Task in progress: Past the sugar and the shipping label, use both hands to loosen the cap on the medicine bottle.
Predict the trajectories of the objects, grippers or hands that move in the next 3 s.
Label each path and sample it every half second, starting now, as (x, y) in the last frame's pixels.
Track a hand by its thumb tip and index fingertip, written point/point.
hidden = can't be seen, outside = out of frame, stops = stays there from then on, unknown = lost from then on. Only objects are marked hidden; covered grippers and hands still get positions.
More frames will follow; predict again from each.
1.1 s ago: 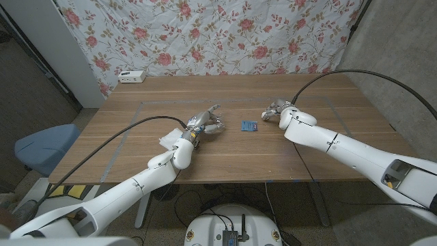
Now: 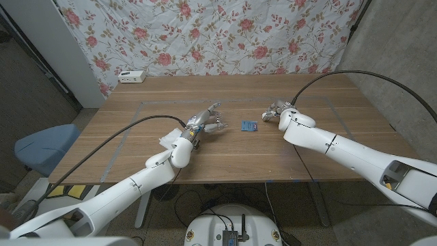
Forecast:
left robot hand: (227, 125)/(220, 103) (226, 124)/(218, 102) (224, 122)/(217, 101) (222, 120)/(214, 98) (218, 114)/(211, 96) (215, 107)/(208, 93) (212, 103)/(205, 90)
right robot hand: (264, 120)/(263, 114) (264, 120)/(263, 114) (263, 120)/(264, 112) (261, 121)/(267, 108) (260, 116)/(266, 103) (258, 111)/(265, 98) (257, 107)/(265, 94)

